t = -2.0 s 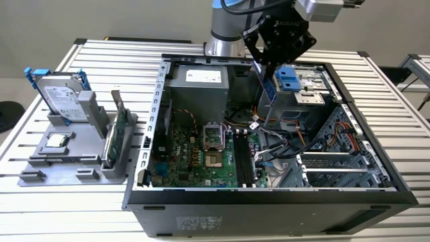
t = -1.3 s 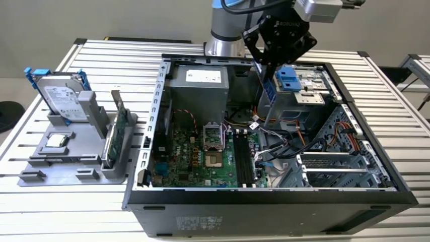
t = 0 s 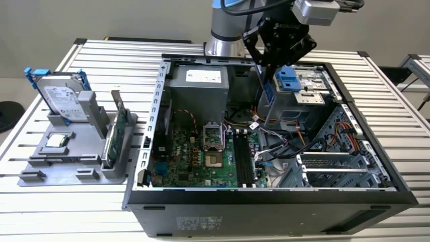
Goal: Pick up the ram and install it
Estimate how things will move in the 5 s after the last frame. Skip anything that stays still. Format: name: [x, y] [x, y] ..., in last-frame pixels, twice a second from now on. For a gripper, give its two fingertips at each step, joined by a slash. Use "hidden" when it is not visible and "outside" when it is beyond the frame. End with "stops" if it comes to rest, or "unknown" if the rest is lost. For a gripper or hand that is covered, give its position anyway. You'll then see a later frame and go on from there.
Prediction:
blue RAM stick: [265, 83] [266, 85] [267, 86] [267, 87] [268, 88] [268, 89] stops
gripper: [265, 81]/[265, 81] [267, 82]/[267, 82] [267, 83]/[267, 83] [268, 84]/[268, 84] [268, 85]/[268, 85] stops

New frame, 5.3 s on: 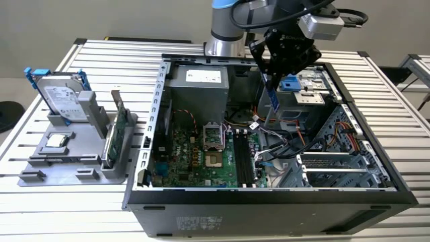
blue RAM stick: [270, 91] [270, 92] [270, 93] [270, 93] [271, 94] [271, 95] [271, 96] [270, 98] [269, 99] [267, 101] [266, 102]
gripper: [270, 88]/[270, 88] [271, 88]/[271, 88] [271, 89]/[271, 89] [271, 89]/[271, 89] [271, 90]/[271, 90] [271, 92]/[271, 92] [271, 92]/[271, 92] [271, 93]/[271, 93] [270, 95]/[270, 95] [269, 96]/[269, 96] [266, 98]/[266, 98]

